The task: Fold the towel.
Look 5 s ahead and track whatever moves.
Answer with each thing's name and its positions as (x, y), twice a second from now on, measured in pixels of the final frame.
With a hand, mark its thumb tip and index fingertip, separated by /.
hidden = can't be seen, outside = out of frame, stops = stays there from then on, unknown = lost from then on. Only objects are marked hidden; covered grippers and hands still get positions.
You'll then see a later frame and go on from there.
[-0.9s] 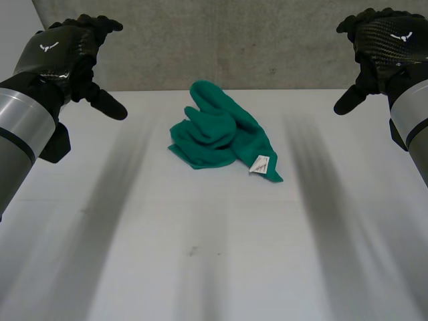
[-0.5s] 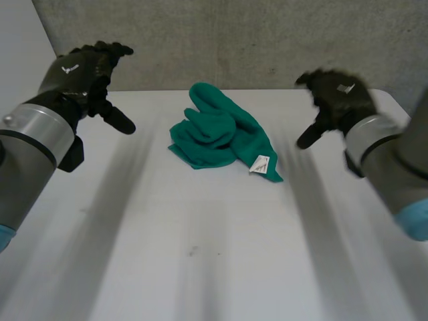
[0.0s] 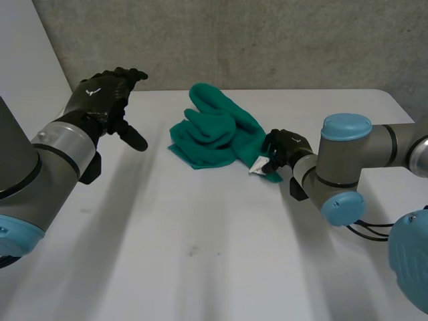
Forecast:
green towel: (223, 132) (230, 125) (262, 96) (277, 84) (293, 108) (294, 130) (300, 126) (288, 132) (266, 157) (241, 191) (228, 209)
left robot hand: (144, 147)/(146, 76) (152, 151)/(155, 80) (163, 164)/(165, 99) (183, 192)/(182, 144) (142, 146)/(143, 134) (182, 207)/(186, 172) (226, 216)/(226, 184) (174, 159)/(179, 136) (145, 150)/(154, 121) (146, 174)/(157, 134) (147, 191)/(157, 149)
right robot hand: (264, 171)/(263, 150) (266, 143)/(268, 124) (284, 27)/(284, 10) outside outside outside outside outside outside outside (328, 167)/(313, 124)

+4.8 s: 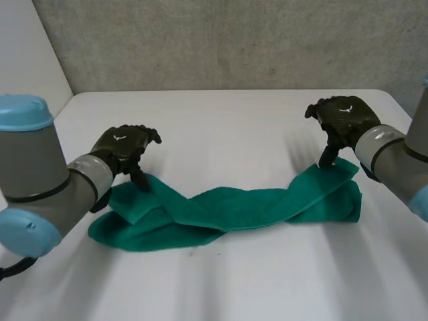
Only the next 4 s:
green towel: (226, 211) (230, 208) (235, 205) (229, 206) (225, 204) (224, 200) (228, 180) (228, 99) (219, 117)
left robot hand: (146, 189)/(159, 141) (147, 193)/(154, 160) (148, 198)/(149, 179) (142, 196)/(142, 176) (137, 200)/(136, 180) (135, 202)/(135, 183) (130, 157)/(132, 139) (124, 99)/(126, 82) (107, 130)/(106, 118)
right robot hand: (324, 165)/(307, 116) (333, 169)/(321, 137) (343, 173)/(335, 158) (321, 191)/(307, 165) (301, 192)/(292, 169) (299, 182)/(294, 169) (314, 134)/(308, 121) (332, 74)/(325, 60) (312, 152)/(305, 136)

